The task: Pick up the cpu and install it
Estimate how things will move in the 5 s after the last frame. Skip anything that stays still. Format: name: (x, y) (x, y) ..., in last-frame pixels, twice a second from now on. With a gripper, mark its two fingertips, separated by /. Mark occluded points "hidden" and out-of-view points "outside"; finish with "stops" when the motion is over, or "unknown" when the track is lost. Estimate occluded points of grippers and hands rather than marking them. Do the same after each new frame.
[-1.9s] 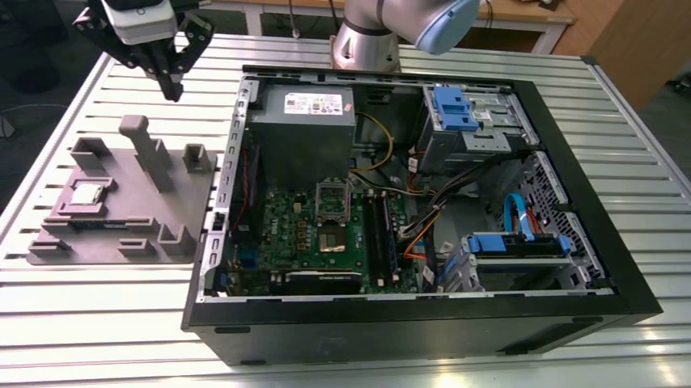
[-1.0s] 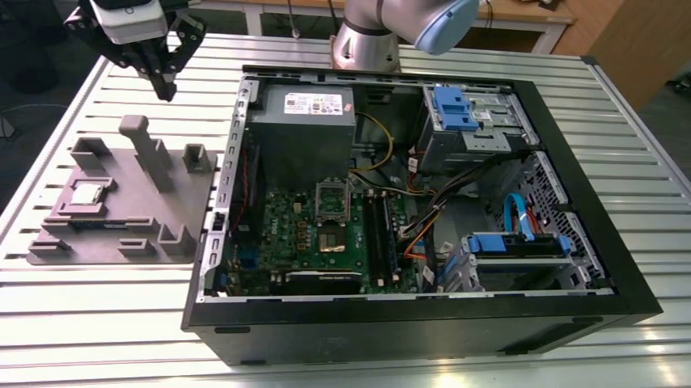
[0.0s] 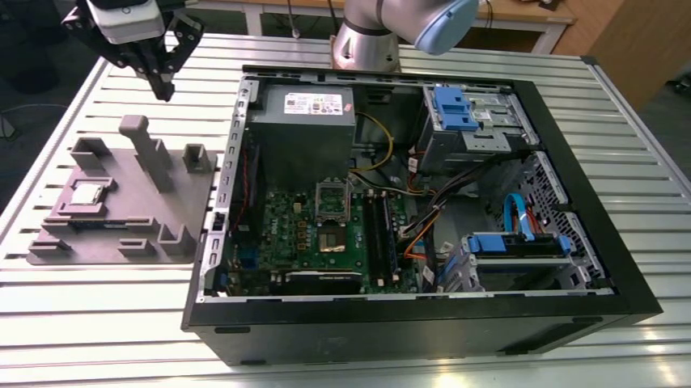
gripper: (171, 104)/(170, 104) (170, 103)/(170, 103) (169, 104)/(168, 103) (163, 103)/(162, 103) (162, 103)/(162, 103) (161, 103)/(161, 103) (159, 104)/(159, 104) (156, 104)/(156, 104) (154, 104)/(153, 104) stops

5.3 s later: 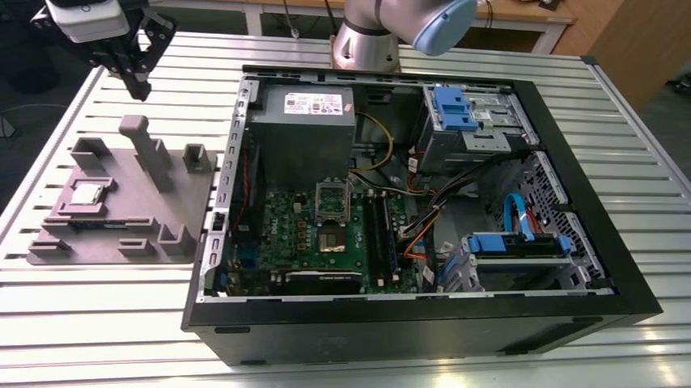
gripper: (148, 104)/(147, 104) (144, 104)/(144, 104) (143, 104)/(143, 104) (142, 104)/(142, 104) (141, 104)/(141, 104) (140, 104)/(140, 104) (138, 104)/(138, 104) stops

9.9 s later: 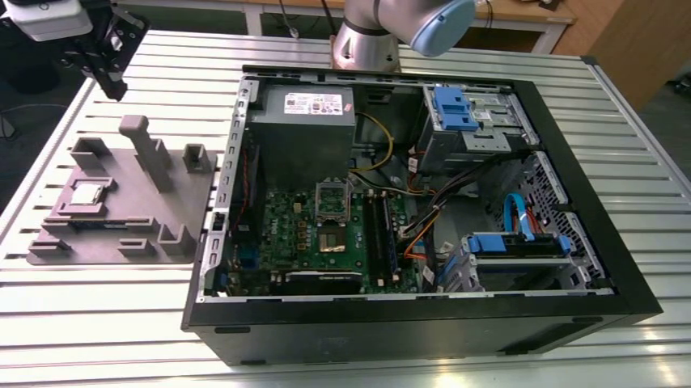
gripper: (124, 104)/(124, 104) (123, 104)/(123, 104) (122, 104)/(122, 104) (121, 104)/(121, 104) (120, 104)/(120, 104) (118, 104)/(118, 104) (116, 104)/(116, 104) (113, 104)/(113, 104) (107, 104)/(107, 104) (102, 104)/(102, 104) (98, 105)/(98, 105)

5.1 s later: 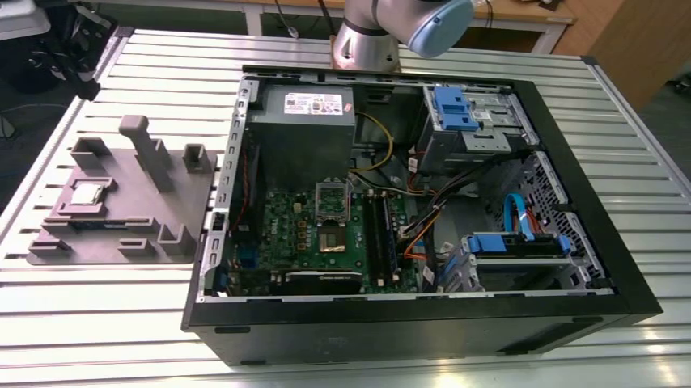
gripper: (98, 105)/(97, 105) (96, 105)/(96, 105) (94, 105)/(94, 105) (93, 105)/(92, 105) (91, 105)/(91, 105) (89, 105)/(89, 105) (87, 106)/(87, 106) (83, 106)/(83, 106) stops

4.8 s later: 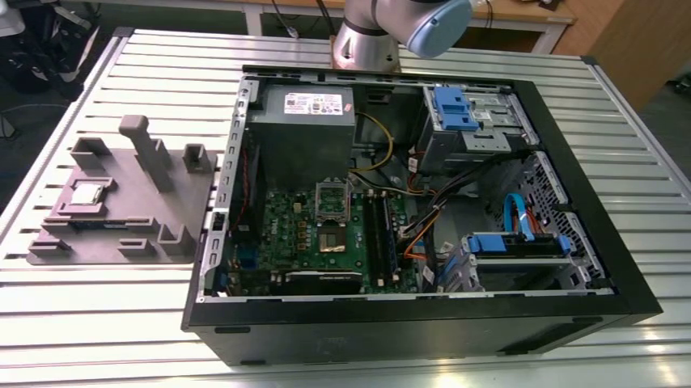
gripper: (81, 106)/(81, 106) (80, 106)/(80, 106) (78, 106)/(78, 106) (74, 106)/(73, 106) (66, 106)/(66, 106) (56, 106)/(56, 106) (47, 106)/(47, 106) (41, 106)/(41, 106) stops

